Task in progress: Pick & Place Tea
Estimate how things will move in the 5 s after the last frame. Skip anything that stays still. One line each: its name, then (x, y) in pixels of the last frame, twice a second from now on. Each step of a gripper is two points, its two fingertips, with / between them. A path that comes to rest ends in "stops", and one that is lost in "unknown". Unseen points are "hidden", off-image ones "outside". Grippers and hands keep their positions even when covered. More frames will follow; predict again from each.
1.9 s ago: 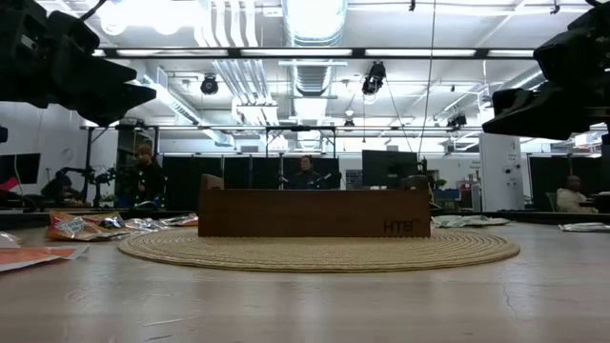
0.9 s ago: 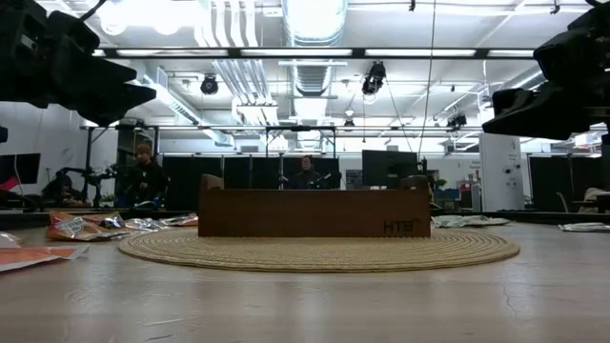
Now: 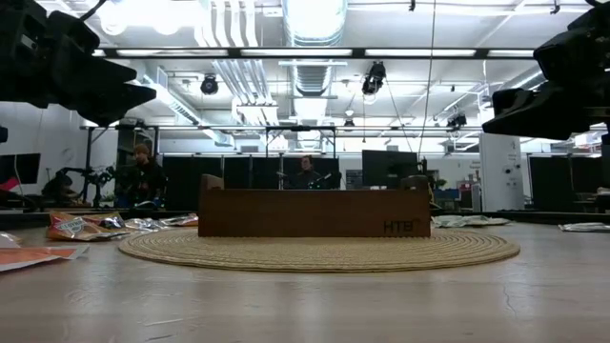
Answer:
robot's left gripper: (155, 107)/(138, 91) (155, 107)/(138, 91) (157, 43)/(139, 20) outside outside outside outside outside outside outside outside

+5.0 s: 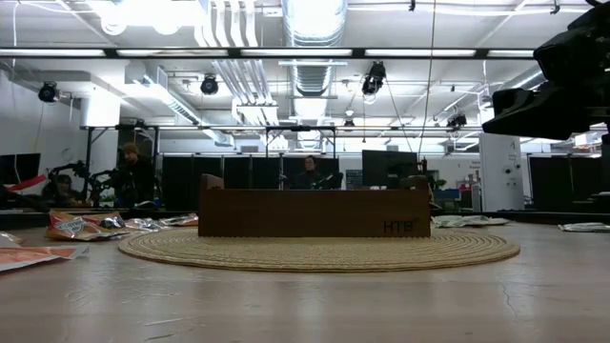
light orange tea packet: hidden hidden hidden hidden hidden hidden hidden hidden (0, 57) (162, 126) (241, 143)
robot's left gripper: outside outside outside outside outside outside outside outside outside (189, 97)/(189, 97) (260, 111)/(260, 111)

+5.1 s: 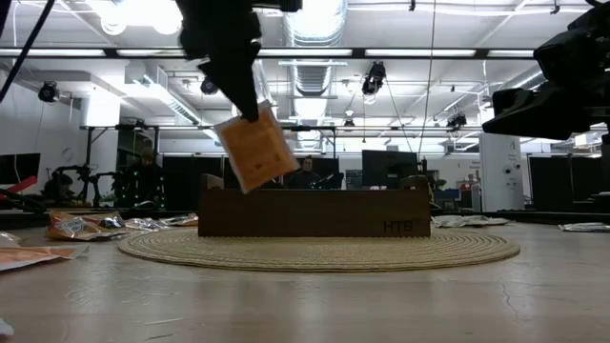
light orange tea packet: (256, 147) (266, 129) (252, 148) (250, 161) (251, 173) (252, 185) stops
robot's left gripper: (256, 116)/(256, 116) (266, 102)/(266, 102) (257, 119)/(257, 119) (244, 135)/(244, 135) (246, 145)/(246, 145) (266, 144)/(266, 147) (269, 133)/(270, 140) (278, 89)/(282, 93) (223, 52)/(222, 47) (154, 44)/(158, 21) outside

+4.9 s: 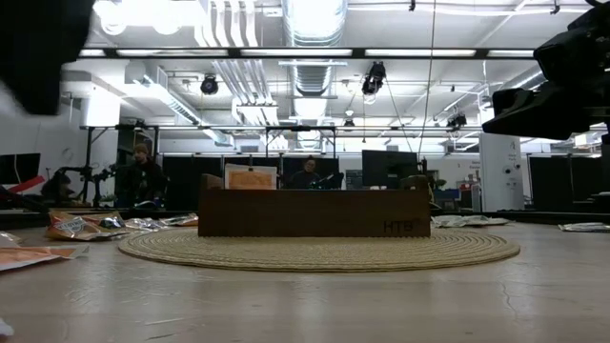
orange tea packet: (0, 329) (0, 329) (0, 329) (0, 316) (0, 285) (0, 253) (208, 139) (287, 99) (280, 116) (264, 141) (249, 163)
robot's left gripper: (39, 90)/(40, 56) outside outside outside outside outside (239, 124)/(239, 124) (303, 55)/(303, 55) (287, 89)/(287, 89) (273, 116)/(273, 117) (253, 147)/(253, 147)

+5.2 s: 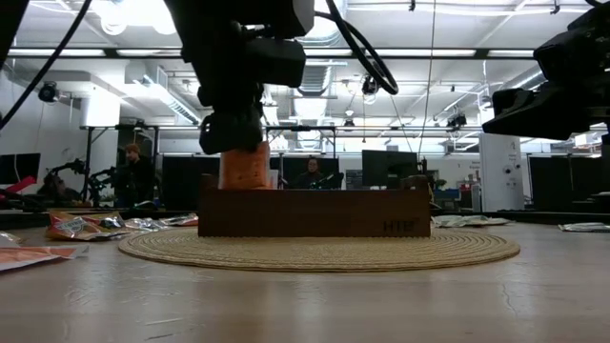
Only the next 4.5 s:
orange tea packet: (245, 171) (254, 167) (251, 197) stops
robot's left gripper: (254, 147)/(254, 147) (263, 133)/(264, 137) (263, 129)/(265, 142) (282, 98)/(289, 108) (255, 81)/(257, 85) (159, 97)/(142, 97) (88, 147)/(55, 151) (21, 179)/outside outside outside

